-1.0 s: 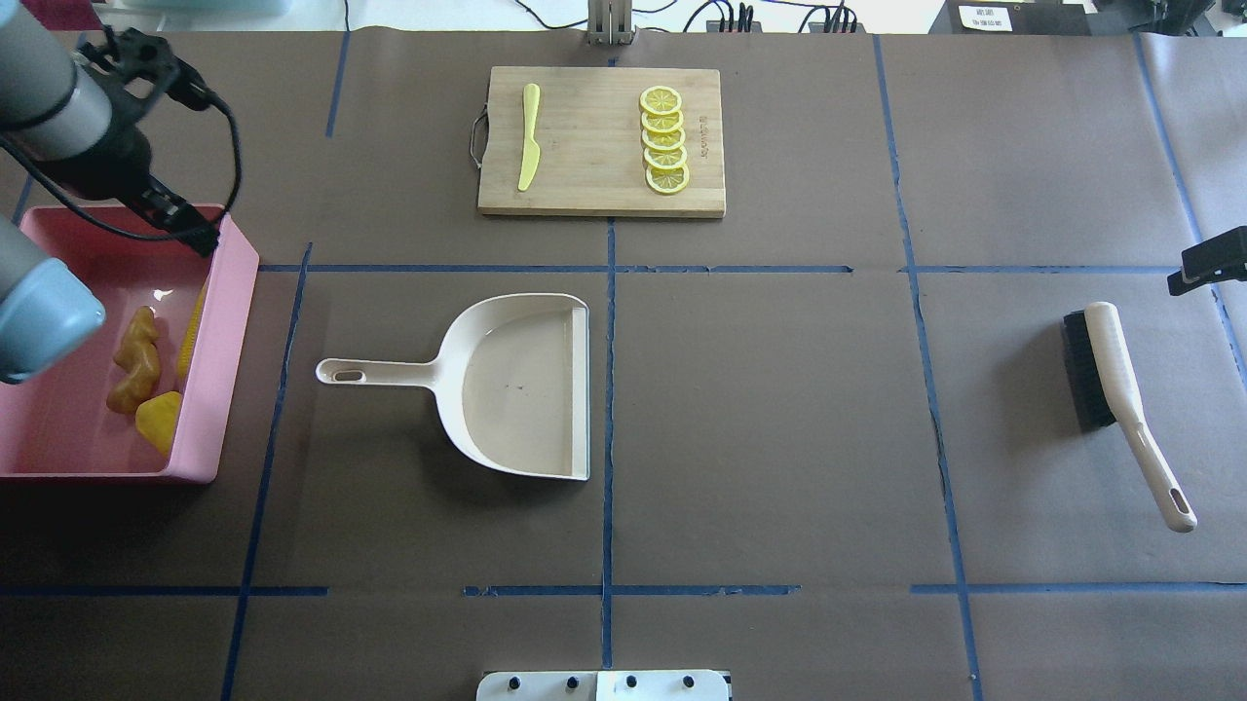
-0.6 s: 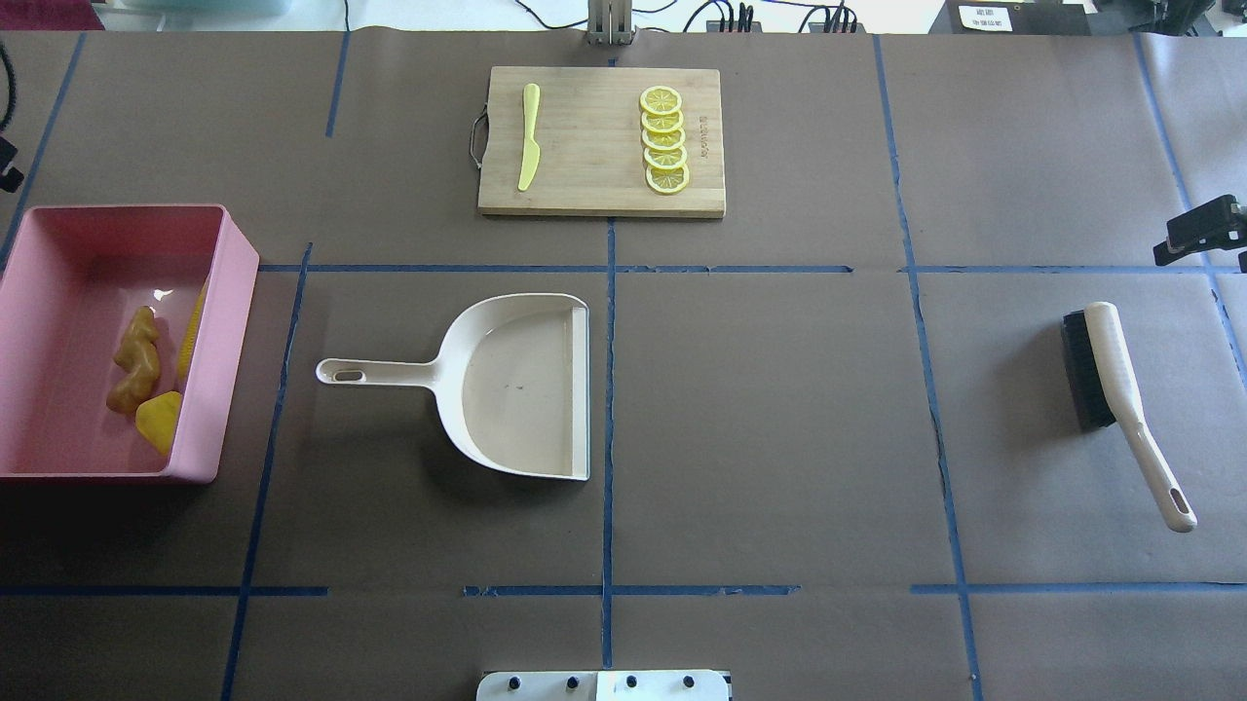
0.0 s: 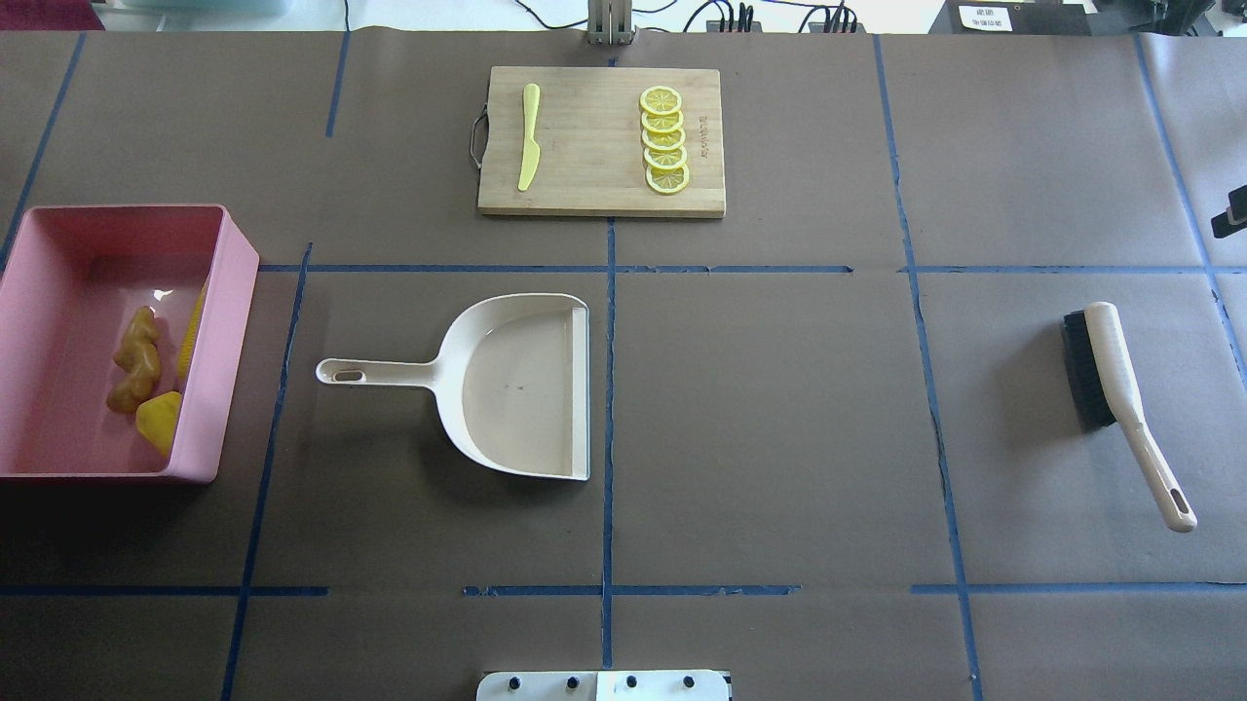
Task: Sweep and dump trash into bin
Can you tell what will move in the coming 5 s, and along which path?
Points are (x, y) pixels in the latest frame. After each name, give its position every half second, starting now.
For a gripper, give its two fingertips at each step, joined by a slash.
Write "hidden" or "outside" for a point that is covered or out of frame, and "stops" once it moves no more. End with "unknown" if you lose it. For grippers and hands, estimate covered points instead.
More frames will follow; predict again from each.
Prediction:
robot's right gripper: (1245, 232)/outside outside outside stops

